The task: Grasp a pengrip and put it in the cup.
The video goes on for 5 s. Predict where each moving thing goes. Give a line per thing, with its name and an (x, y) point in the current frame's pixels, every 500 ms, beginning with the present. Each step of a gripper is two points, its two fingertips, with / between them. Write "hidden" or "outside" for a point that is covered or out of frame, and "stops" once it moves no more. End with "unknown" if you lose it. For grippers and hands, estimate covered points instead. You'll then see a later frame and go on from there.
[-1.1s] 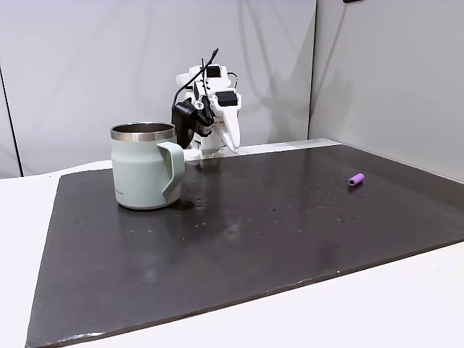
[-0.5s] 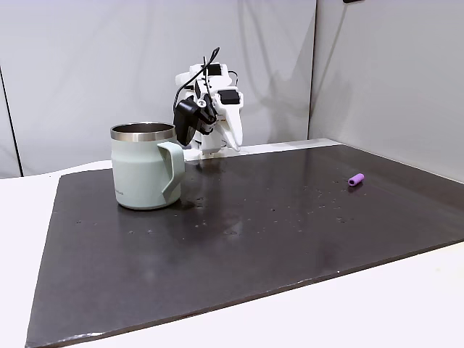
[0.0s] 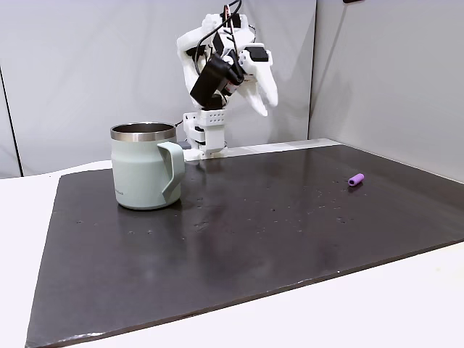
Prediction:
purple pen grip: (356, 180) (356, 180) (356, 180) (356, 180) (356, 180) (353, 178) (337, 151) (280, 94) (203, 72) (149, 94) hidden
white robot gripper: (275, 106)/(265, 115) (331, 109)/(307, 119) (367, 132)/(337, 137) (374, 167)/(344, 165) (373, 186)/(345, 182) (359, 182)/(347, 180) (341, 154)/(331, 153) (279, 96)/(272, 97) (198, 71)/(196, 73) (142, 96)/(144, 96) (128, 98)/(134, 104)

